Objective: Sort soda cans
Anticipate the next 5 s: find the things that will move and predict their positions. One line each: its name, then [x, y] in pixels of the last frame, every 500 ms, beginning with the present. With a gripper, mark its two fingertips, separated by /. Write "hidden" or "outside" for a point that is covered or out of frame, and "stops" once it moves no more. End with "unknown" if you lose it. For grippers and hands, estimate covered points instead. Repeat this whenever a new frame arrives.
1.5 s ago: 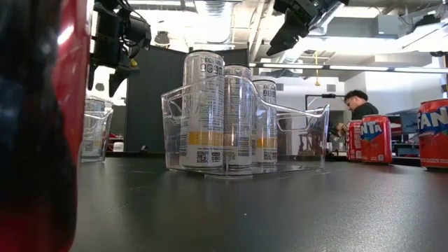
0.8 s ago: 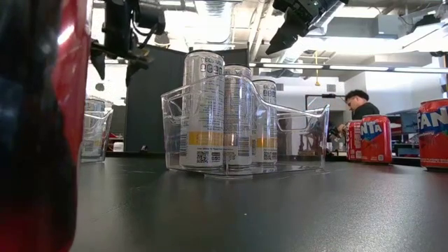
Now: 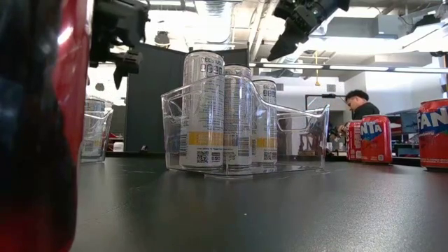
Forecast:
left gripper: [88, 85]/[118, 90] [84, 90]/[112, 95] [79, 95]/[107, 99] [74, 100]/[102, 104] [75, 104]/[102, 108] [78, 107]/[104, 111] [81, 107]/[107, 111] [82, 108]/[107, 111] [82, 109]/[105, 114] [83, 111]/[104, 116] [85, 112]/[104, 117]

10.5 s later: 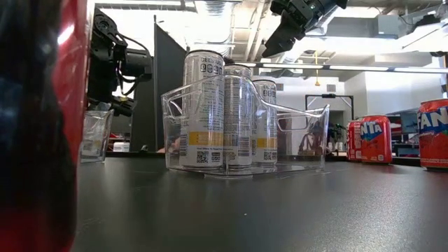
white Celsius can: [94, 129] [94, 129] [94, 129] [94, 129] [94, 128] [101, 125] [110, 120] [126, 108] [143, 94] [162, 74] [187, 50]
left gripper: [87, 115]/[106, 120] [86, 115]/[105, 120] [86, 115]/[105, 120] [86, 115]/[105, 120] [87, 114]/[106, 119] [92, 111]/[112, 117] [99, 108]/[120, 114] [115, 97]/[135, 103] [133, 84]/[152, 88] [150, 65]/[169, 68] [173, 48]/[191, 46]
right gripper: [262, 56]/[265, 57] [262, 56]/[265, 57] [262, 56]/[265, 57] [262, 56]/[265, 57] [262, 56]/[265, 57] [262, 56]/[265, 57] [262, 56]/[265, 57] [262, 56]/[265, 57] [263, 56]/[265, 58] [266, 55]/[269, 56] [279, 45]/[281, 46]

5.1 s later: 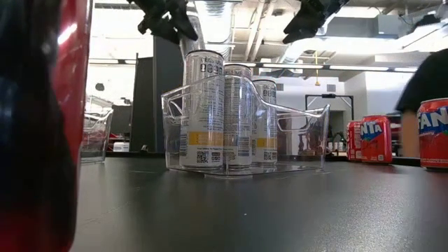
white Celsius can: [194, 43] [209, 29] [229, 23] [261, 23] [292, 50] [301, 78] [305, 87] [309, 97] [310, 103] [309, 106] [309, 109]
left gripper: [179, 44]/[197, 41] [193, 26]/[209, 16] [213, 18]/[227, 5] [246, 16]/[260, 2] [279, 42]/[294, 32] [288, 68]/[306, 62] [294, 77]/[313, 72] [300, 85]/[320, 81] [303, 88]/[319, 84] [304, 88]/[315, 85] [305, 88]/[312, 85]

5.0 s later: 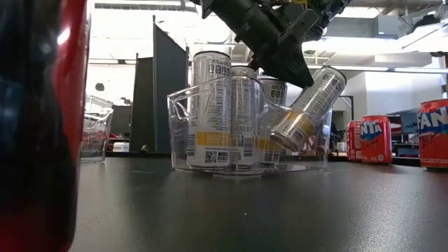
left gripper: [305, 88]/[312, 85] [305, 88]/[313, 85] [306, 88]/[314, 85] [306, 88]/[314, 85] [305, 88]/[314, 85] [303, 89]/[312, 86] [301, 90]/[309, 86] [300, 89]/[311, 84] [299, 89]/[315, 82] [299, 89]/[319, 78] [293, 88]/[314, 77]
right gripper: [286, 44]/[289, 46] [289, 48]/[292, 50] [300, 61]/[303, 62] [317, 79]/[321, 80] [335, 97]/[339, 98] [338, 99]/[342, 100] [334, 94]/[337, 95] [332, 92]/[335, 93] [331, 90]/[334, 91] [330, 88]/[333, 89] [327, 87]/[330, 87]

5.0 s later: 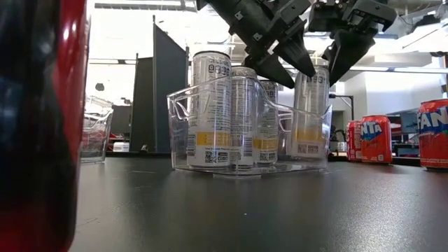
white Celsius can: [311, 111] [309, 119] [307, 120] stops
left gripper: [293, 88]/[314, 77] [291, 87]/[310, 77] [288, 87]/[307, 77] [282, 89]/[300, 79] [275, 90]/[290, 83] [274, 89]/[290, 84] [274, 88]/[290, 83] [276, 87]/[291, 81] [276, 77]/[289, 68] [267, 51]/[280, 41] outside

